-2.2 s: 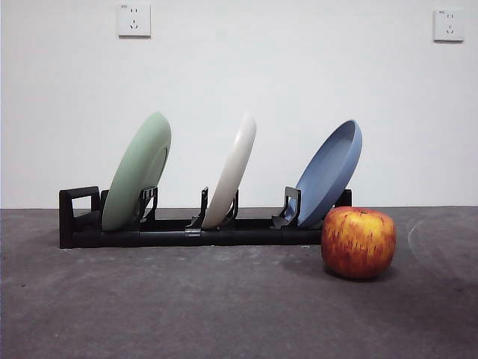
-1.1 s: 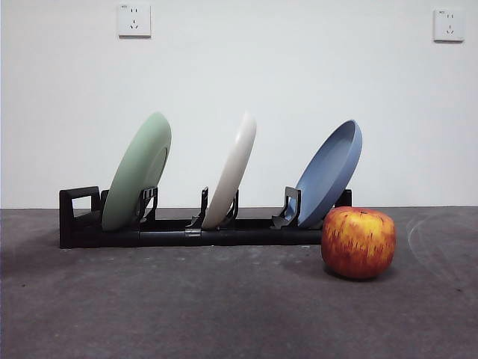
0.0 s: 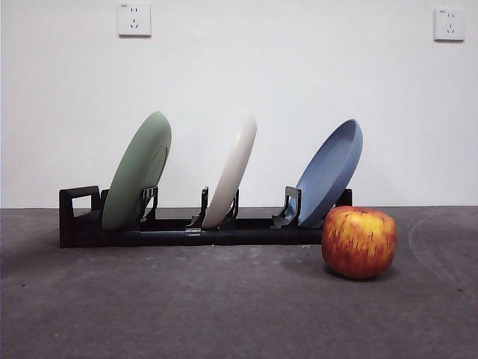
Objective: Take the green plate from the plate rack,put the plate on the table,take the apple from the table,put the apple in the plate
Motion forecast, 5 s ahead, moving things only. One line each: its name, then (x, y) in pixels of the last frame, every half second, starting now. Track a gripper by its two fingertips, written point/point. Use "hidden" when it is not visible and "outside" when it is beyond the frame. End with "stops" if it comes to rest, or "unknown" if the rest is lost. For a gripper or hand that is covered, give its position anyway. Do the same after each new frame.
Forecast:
green plate: (137, 171) (137, 171) (137, 171) (139, 170) (142, 167) (146, 99) (137, 6) hidden (57, 164) (121, 261) (122, 269)
left gripper: outside (112, 23)/(159, 6) (123, 88)/(169, 72) (141, 120)/(171, 113) (160, 117)/(166, 118) (169, 103)/(175, 104) outside outside (100, 124)/(111, 129) (187, 251)/(199, 261) (184, 270)/(209, 280)
right gripper: outside (270, 0)/(335, 4) (275, 0)/(339, 7) (279, 0)/(344, 9) (281, 0)/(347, 11) (283, 0)/(349, 11) (289, 0)/(356, 13) (295, 0)/(363, 18) (298, 0)/(367, 21) (302, 0)/(371, 24) (305, 0)/(375, 25)

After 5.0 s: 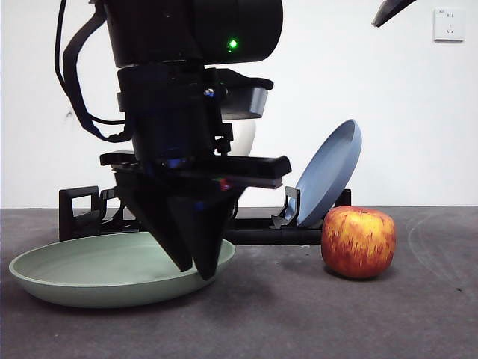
red and yellow apple: (358, 242) (358, 242) (358, 242) (358, 242) (358, 242) (328, 178) (244, 85) (144, 117) (143, 218) (144, 236) (141, 237)
left gripper: (185, 270)/(207, 280) (154, 89)/(203, 76) outside outside outside outside outside outside outside outside outside
right gripper: (305, 0)/(375, 25) (328, 0)/(400, 34) (327, 50)/(399, 78) (318, 122)/(389, 136) (316, 219)/(387, 214) (297, 168)/(364, 172) (220, 64)/(283, 88) (115, 102)/(183, 121) (114, 212)/(180, 212) (112, 230)/(184, 230) (110, 138)/(189, 157)

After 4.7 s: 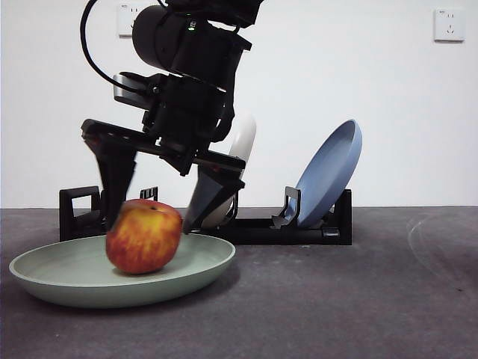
right gripper: (109, 230)/(185, 232) (111, 97)/(190, 124) (112, 13)/(193, 56) outside outside outside outside outside outside outside outside

